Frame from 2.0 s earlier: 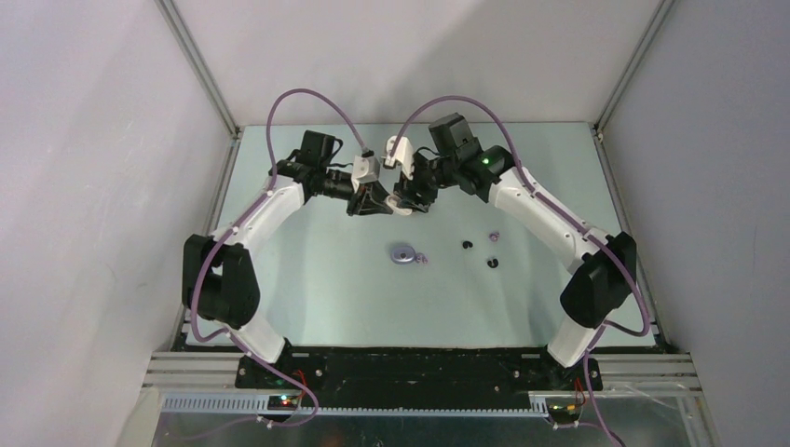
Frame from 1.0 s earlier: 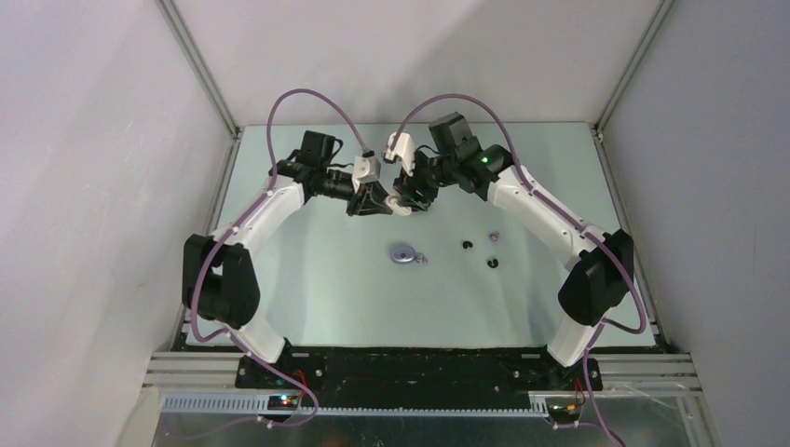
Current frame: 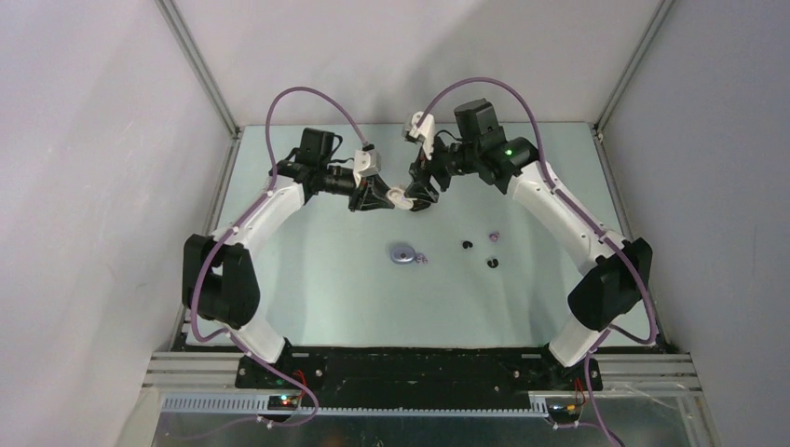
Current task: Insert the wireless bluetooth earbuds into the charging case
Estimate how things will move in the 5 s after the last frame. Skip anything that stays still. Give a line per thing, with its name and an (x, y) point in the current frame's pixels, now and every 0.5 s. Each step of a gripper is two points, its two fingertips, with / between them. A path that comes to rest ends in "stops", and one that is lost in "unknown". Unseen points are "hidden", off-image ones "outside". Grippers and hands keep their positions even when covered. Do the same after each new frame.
white charging case: (399, 199) (399, 201) (397, 200) (397, 200) (397, 200) (397, 198) (395, 191) (391, 192) (368, 214) (362, 217) (362, 217)
robot's left gripper: (396, 198)/(395, 205) (395, 201)/(395, 208) (394, 200)/(393, 207) (394, 200)/(393, 207) (394, 200)/(393, 207) (394, 200)/(393, 207) (396, 192)/(397, 196) (385, 199)/(388, 201) (363, 219)/(369, 218) (325, 205)/(353, 206) (354, 179)/(376, 188)
robot's right gripper: (404, 194)/(411, 171) (404, 194)/(411, 174) (409, 204)/(414, 181) (406, 209)/(411, 184) (408, 202)/(414, 178) (407, 206)/(412, 181) (408, 214)/(411, 189) (445, 211)/(454, 188) (446, 224)/(451, 205) (428, 203)/(430, 184) (418, 207)/(418, 193)

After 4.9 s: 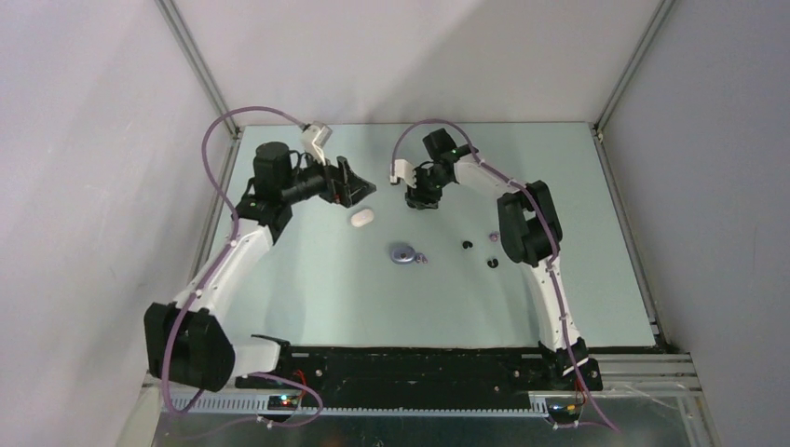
black charging case: (418, 202) (421, 205) (425, 209) (409, 158) (403, 162) (400, 162) (402, 169) stops
robot's left gripper: (352, 176)/(374, 186) (356, 183)/(372, 188) (357, 183)/(372, 187) (383, 169)/(394, 174) (398, 167)/(404, 172) (402, 164)/(405, 166) (402, 166)/(403, 169) (395, 173)/(396, 179) stops
robot's right gripper: (419, 208)/(418, 192) (422, 217)/(421, 201) (427, 216)/(427, 205) (412, 165)/(416, 149) (405, 170)/(409, 154) (402, 170)/(406, 155) (406, 179)/(412, 151) (402, 193)/(404, 171) (404, 183)/(406, 175) stops

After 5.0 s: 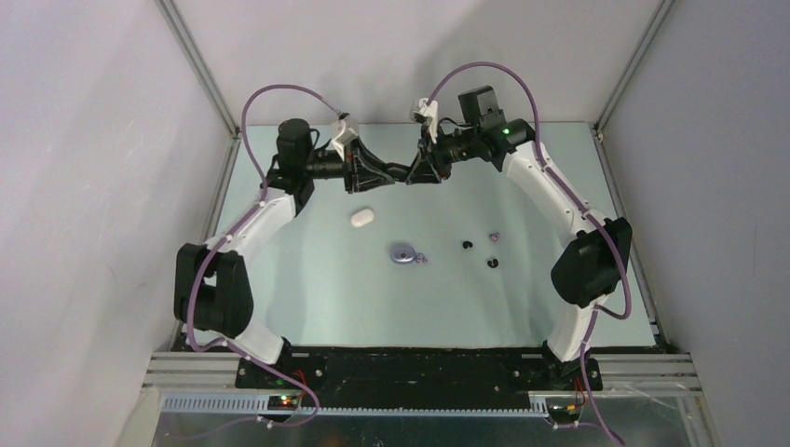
robot's right gripper: (406, 181)/(407, 175) (402, 179)/(406, 167) (407, 169)/(411, 159) (413, 153)/(418, 145) (420, 151)/(426, 139) (477, 229)/(479, 222) (493, 276)/(492, 269) (493, 270)/(491, 263) (493, 273)/(491, 266) (492, 267)/(490, 260) (490, 251)/(490, 251)

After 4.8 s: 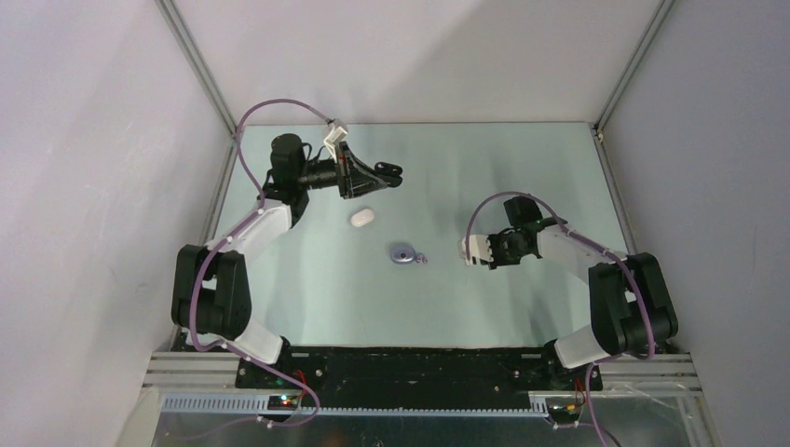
black charging case: (388, 174) (392, 175) (395, 180) (395, 190) stops
black earbud: hidden hidden (421, 183) (405, 190) (400, 191) (395, 192) stops
robot's left gripper: (385, 179)/(386, 183) (385, 178)/(387, 182) (395, 180)/(396, 186) (393, 196)/(393, 202) stops
robot's right gripper: (491, 258)/(491, 257) (465, 211)/(465, 211) (417, 184)/(417, 184) (403, 191)/(403, 191) (398, 192)/(398, 192) (390, 190)/(390, 190) (389, 191)/(389, 191) (390, 194)/(390, 194) (389, 194)/(389, 194) (388, 196)/(388, 191) (386, 192)/(386, 178)

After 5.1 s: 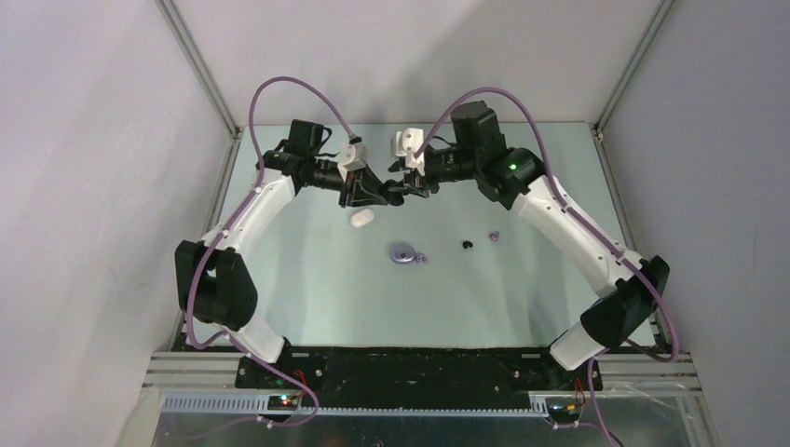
robot's right gripper: (389, 187)/(389, 171) (398, 191)/(400, 171) (393, 199)/(394, 178) (392, 199)/(393, 181) (389, 203)/(389, 185) (398, 205)/(398, 183) (412, 192)/(415, 172) (461, 228)/(462, 225) (470, 236)/(470, 232) stops

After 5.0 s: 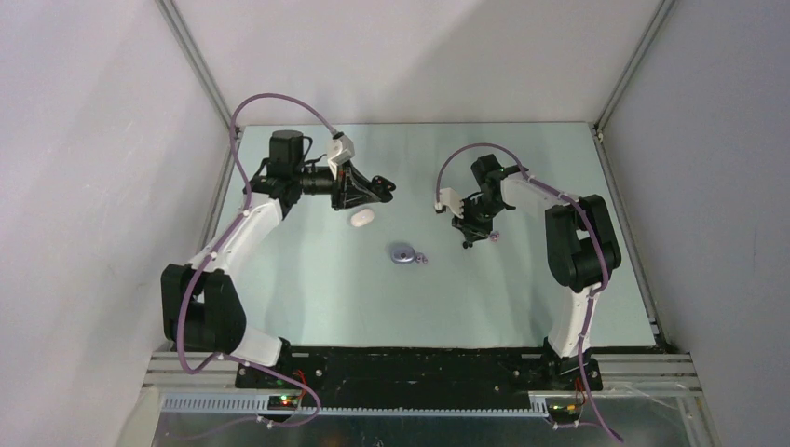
robot's right gripper: (467, 242)/(467, 236) (465, 243)/(465, 238) (466, 246)/(466, 241) (466, 245)/(466, 241) (464, 239)/(464, 235) (465, 241)/(465, 237) (465, 242)/(465, 237) (465, 244)/(465, 239) (465, 244)/(465, 244) (465, 247)/(465, 247) (456, 249)/(456, 249)

